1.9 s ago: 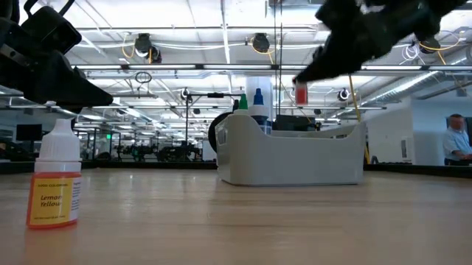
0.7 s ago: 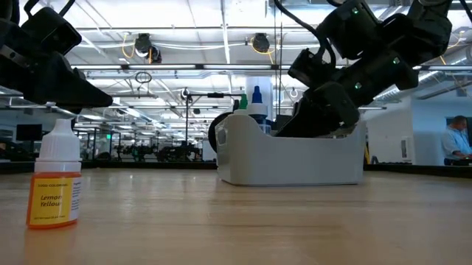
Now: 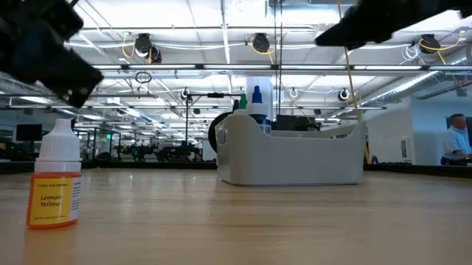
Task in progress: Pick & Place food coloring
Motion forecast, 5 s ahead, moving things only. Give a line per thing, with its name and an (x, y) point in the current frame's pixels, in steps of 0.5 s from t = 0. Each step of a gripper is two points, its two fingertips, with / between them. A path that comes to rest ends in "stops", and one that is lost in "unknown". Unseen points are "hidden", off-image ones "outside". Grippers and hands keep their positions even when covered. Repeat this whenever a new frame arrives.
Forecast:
lemon yellow food coloring bottle: (56, 174) (56, 174) (56, 174) (56, 174) hidden hidden hidden (315, 106) (309, 118) (304, 128) hidden
robot's left gripper: (102, 78)/(97, 73) (103, 76)/(100, 74) (80, 122)/outside (108, 153)/(3, 134) (105, 157)/(52, 150) outside (335, 44)/(337, 41) (314, 99)/(313, 99) (310, 117)/(308, 117) (311, 127)/(309, 127) (311, 121)/(308, 121)
robot's right gripper: (315, 46)/(314, 47) (364, 27)/(364, 27) (379, 17)/(379, 17) stops

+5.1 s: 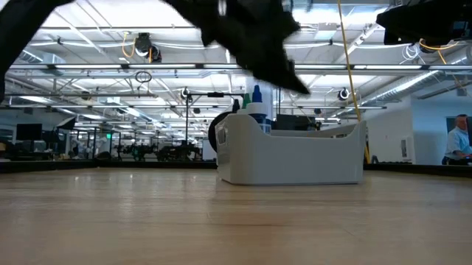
orange food coloring bottle: hidden hidden hidden hidden hidden hidden hidden (241, 17) (325, 62) hidden hidden
green-capped bottle: (246, 136) (246, 136) (246, 136) (246, 136) (246, 136) (246, 136) (246, 136) (246, 136) (246, 136) (250, 137) (257, 138)
robot's left gripper: (313, 96)/(310, 95) outside outside outside outside outside outside outside (338, 91)/(340, 91) (311, 101)/(308, 101) (316, 138)/(312, 141)
robot's right gripper: (379, 19)/(379, 19) (379, 20)/(379, 20) (379, 20)/(379, 20) (380, 22)/(380, 22) (380, 22)/(380, 22) (379, 22)/(379, 22) (379, 21)/(379, 21) (379, 21)/(379, 21) (379, 24)/(379, 24) (379, 24)/(379, 24) (371, 31)/(371, 31)

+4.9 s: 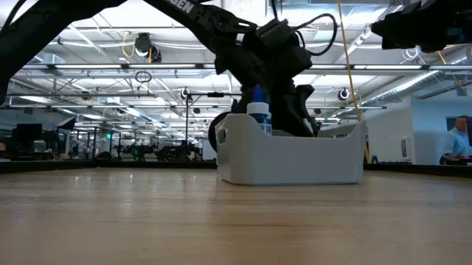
blue-capped bottle: (257, 133) (257, 133) (257, 133) (257, 133) (257, 133) (257, 133) (257, 133) (250, 134) (236, 133) stops
green-capped bottle: (256, 138) (256, 138) (240, 136) (239, 136) (239, 136) (239, 136) (239, 136) (236, 136) (232, 136) stops
robot's left gripper: (316, 137)/(312, 139) (314, 139)/(308, 143) (305, 46)/(298, 46) outside (135, 36)/(135, 36) (189, 110)/(189, 110) (223, 142)/(223, 142) (223, 149)/(223, 149) (210, 151)/(210, 151) (180, 86)/(180, 86) (120, 25)/(120, 25)
robot's right gripper: (374, 28)/(374, 28) (369, 35)/(369, 35) (369, 35)/(369, 35) (370, 39)/(370, 39) (357, 80)/(357, 80) (352, 135)/(352, 135) (354, 156)/(354, 156) (351, 169)/(351, 169) (348, 152)/(348, 152) (369, 135)/(369, 135) (388, 69)/(388, 69)

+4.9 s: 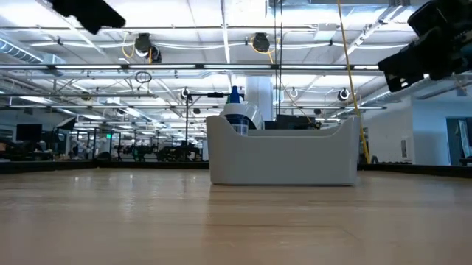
robot's left gripper: (130, 26)/(130, 26) (106, 29)/(106, 29) (99, 47)/(99, 47) (99, 59)/(99, 59) stops
robot's right gripper: (381, 68)/(381, 68) (383, 62)/(383, 62) (376, 66)/(376, 66) (372, 74)/(372, 74) stops

